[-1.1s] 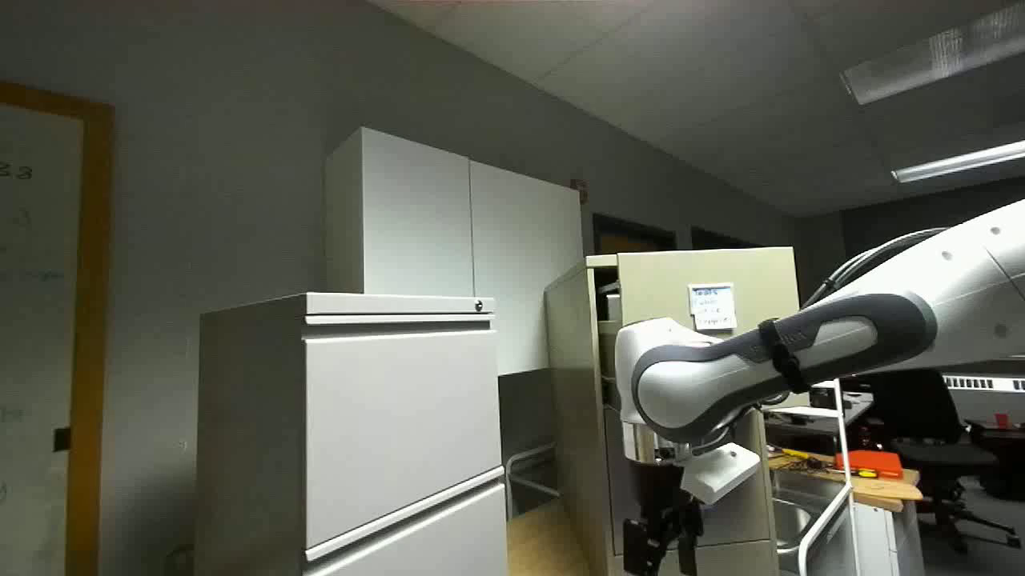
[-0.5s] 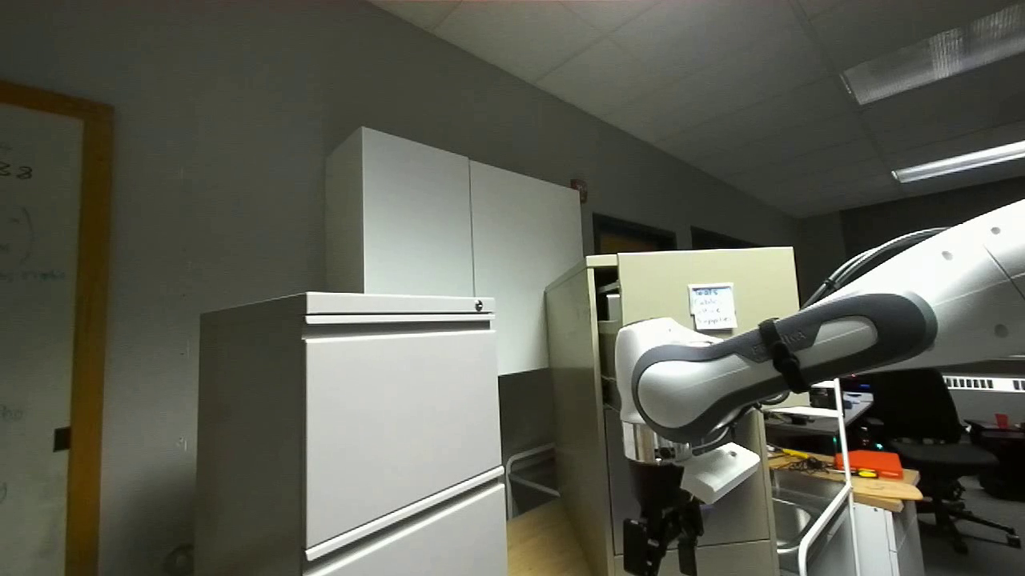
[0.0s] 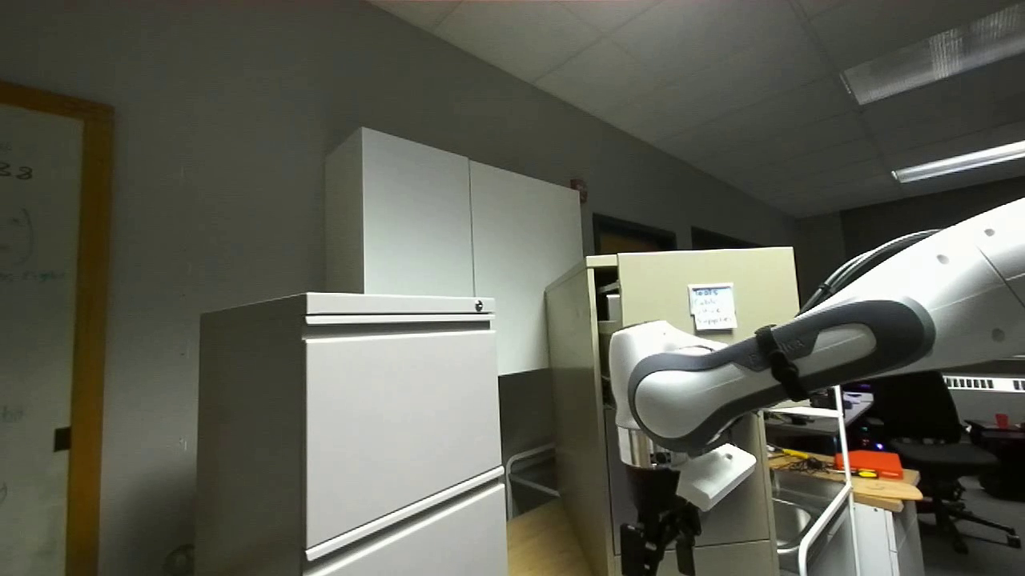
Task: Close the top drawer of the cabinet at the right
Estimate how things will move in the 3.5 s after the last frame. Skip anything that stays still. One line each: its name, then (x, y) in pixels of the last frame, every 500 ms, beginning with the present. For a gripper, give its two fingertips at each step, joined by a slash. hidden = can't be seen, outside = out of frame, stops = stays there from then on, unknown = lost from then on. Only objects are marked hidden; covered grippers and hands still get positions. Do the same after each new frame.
beige file cabinet drawer with paper note: (700, 333) (700, 333) (700, 333) (700, 333) (700, 333) (700, 333) (692, 331) (678, 328)
gripper: (687, 573)/outside (658, 542)/(631, 568) (649, 472)/(643, 476) (693, 396)/(693, 396) (684, 349)/(684, 349) (658, 331)/(657, 331) (649, 332)/(648, 332) (636, 338)/(635, 338)

